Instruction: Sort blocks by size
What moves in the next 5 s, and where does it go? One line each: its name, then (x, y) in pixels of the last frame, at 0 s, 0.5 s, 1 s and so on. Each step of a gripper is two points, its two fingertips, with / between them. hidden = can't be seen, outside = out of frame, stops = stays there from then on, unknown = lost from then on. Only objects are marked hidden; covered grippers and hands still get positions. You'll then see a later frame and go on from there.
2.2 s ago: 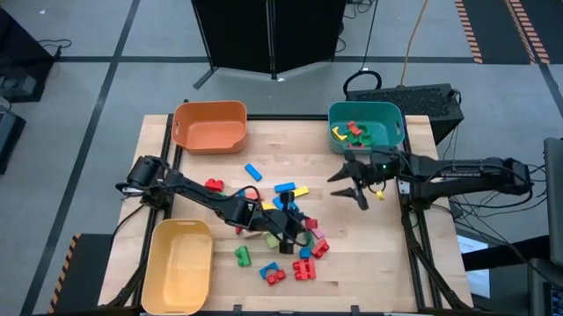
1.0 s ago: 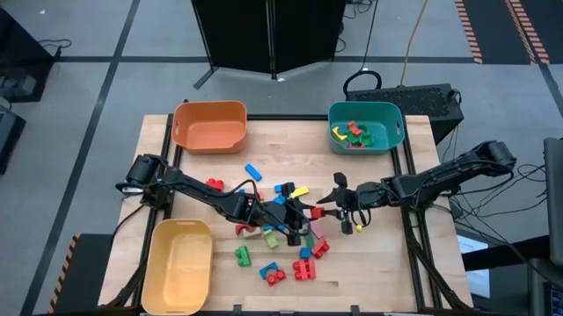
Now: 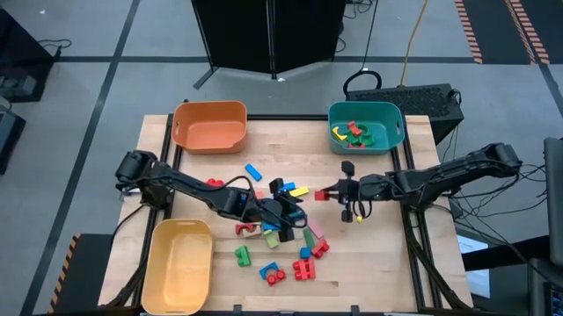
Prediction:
red notched block: (322, 196) (335, 171) (347, 146) (357, 127) (357, 129) (358, 130) hidden hidden hidden (361, 131) (361, 131)
chunky blue block: (305, 253) (305, 253) (305, 253) (305, 253) (305, 253) (305, 253) (305, 253) (305, 253) (305, 249) (305, 245) (307, 238)
robot's left gripper: (304, 203)/(307, 216) (302, 216)/(303, 230) (302, 220)/(303, 235) (304, 225)/(305, 239) (305, 225)/(306, 239) (304, 232)/(304, 246) (303, 236)/(303, 250) (308, 245)/(307, 258) (307, 245)/(307, 257) (307, 241)/(307, 248) (309, 236)/(309, 243)
robot's right gripper: (321, 192)/(321, 191) (337, 159)/(338, 158) (353, 134)/(354, 134) (364, 129)/(365, 129) (364, 131)/(365, 131) (361, 130)/(364, 128) (349, 124)/(352, 122) (344, 133)/(348, 130) (339, 140)/(342, 137) (333, 153)/(335, 149) (328, 186)/(328, 181)

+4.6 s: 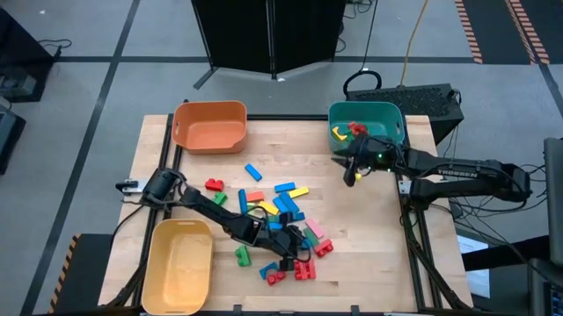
chunky blue block: (305, 244) (307, 237) (310, 222) (311, 218) (311, 216) (312, 214) (313, 212) (316, 200) (322, 170) (342, 133) (362, 123)
robot's left gripper: (307, 240)/(308, 247) (310, 234)/(310, 241) (312, 218)/(313, 225) (312, 213)/(314, 220) (313, 210)/(314, 218) (315, 212)/(316, 219) (315, 214)/(316, 221) (303, 202)/(305, 215) (292, 191)/(295, 204) (285, 176)/(287, 187) (280, 165)/(282, 175)
robot's right gripper: (331, 158)/(333, 154) (329, 191)/(328, 186) (324, 214)/(323, 208) (317, 211)/(316, 201) (318, 223)/(314, 207) (313, 223)/(310, 210) (312, 220)/(311, 213) (311, 211)/(310, 204) (319, 176)/(321, 170) (337, 140)/(341, 135) (360, 128)/(365, 124)

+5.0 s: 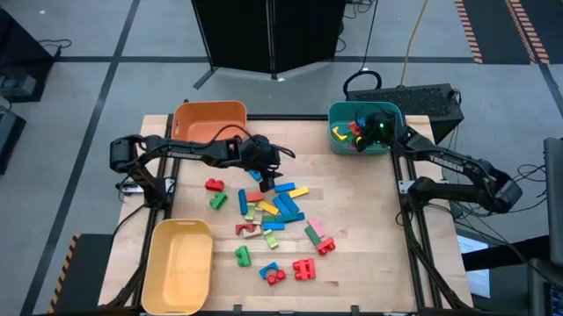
chunky blue block: (362, 123) hidden hidden hidden hidden (380, 135) stops
robot's left gripper: (280, 165)/(282, 175) (275, 170)/(276, 181) (271, 174)/(273, 184) (260, 183)/(263, 194) (242, 212)/(245, 223) (244, 217)/(246, 228) (243, 219)/(245, 231) (240, 228)/(241, 240) (243, 220)/(246, 231) (247, 222)/(250, 233) (239, 220)/(241, 231)
robot's right gripper: (360, 128)/(365, 124) (364, 125)/(370, 122) (361, 122)/(371, 119) (345, 121)/(352, 115) (330, 138)/(336, 129) (323, 146)/(328, 136) (320, 158)/(323, 148) (319, 169)/(322, 159) stops

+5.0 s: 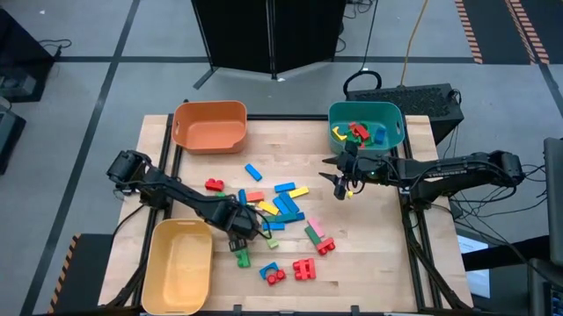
red arch block: hidden hidden hidden hidden (283, 199) (293, 182) (296, 176) (296, 180) (294, 184) (293, 186) (303, 172)
robot's left gripper: (239, 220)/(241, 231) (237, 220)/(239, 229) (241, 218)/(242, 223) (265, 208)/(266, 214) (286, 195)/(287, 202) (295, 176)/(296, 182) (296, 172)/(297, 178) (295, 176)/(296, 182) (293, 179)/(293, 185) (292, 182)/(292, 187) (292, 175)/(294, 184)
robot's right gripper: (319, 173)/(322, 162) (319, 173)/(322, 162) (317, 178)/(320, 167) (307, 202)/(306, 190) (308, 200)/(309, 188) (308, 185)/(311, 174) (300, 177)/(303, 170) (298, 176)/(301, 169) (296, 186)/(297, 180) (296, 185)/(296, 183) (299, 176)/(299, 175)

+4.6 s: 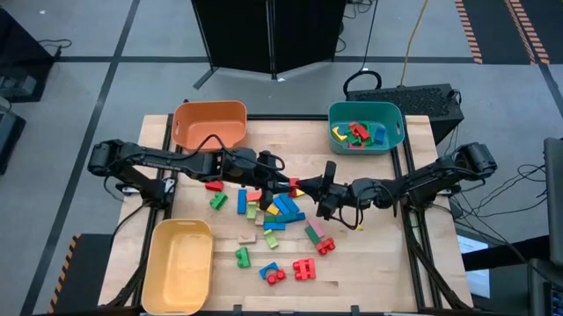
red arch block: (293, 187) (306, 168) (319, 149) (341, 127) (353, 123) (352, 128) (349, 128) (346, 128) stops
robot's left gripper: (292, 181)/(293, 187) (292, 174)/(293, 184) (280, 171)/(282, 182) (271, 178)/(274, 188) (266, 179)/(270, 189) (263, 180)/(266, 189) (262, 180)/(266, 189) (258, 187)/(261, 197) (254, 208)/(256, 218) (259, 216)/(260, 226) (261, 219)/(261, 225)
robot's right gripper: (296, 184)/(296, 183) (300, 174)/(300, 174) (317, 148)/(318, 147) (348, 124)/(349, 124) (358, 120)/(358, 120) (357, 125)/(358, 124) (352, 123)/(358, 118) (341, 131)/(347, 125) (325, 164)/(327, 155) (316, 176)/(318, 167) (313, 180)/(315, 171)

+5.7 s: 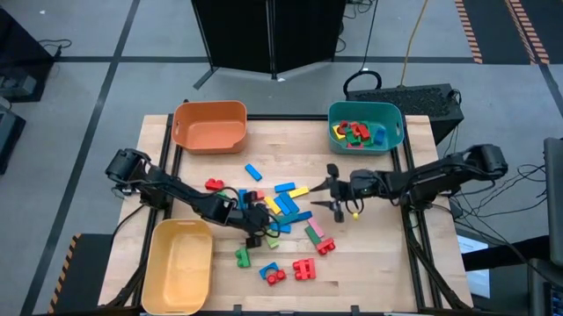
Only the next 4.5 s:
plain wooden block: hidden (279, 213) (287, 212) (290, 212) (291, 209) (292, 208) (293, 208) (295, 199) (314, 166) (335, 138)
robot's left gripper: (270, 220)/(270, 223) (281, 218)/(281, 221) (288, 216)/(288, 219) (291, 216)/(291, 219) (293, 212)/(293, 215) (294, 208)/(294, 211) (294, 205)/(294, 212) (280, 194)/(282, 205) (269, 189)/(271, 200) (266, 185)/(268, 197)
robot's right gripper: (310, 202)/(309, 192) (304, 214)/(302, 204) (297, 218)/(295, 208) (296, 217)/(295, 208) (295, 217)/(294, 211) (295, 215)/(294, 213) (295, 213)/(294, 212) (297, 199)/(297, 198) (314, 167)/(314, 166) (336, 139)/(336, 138)

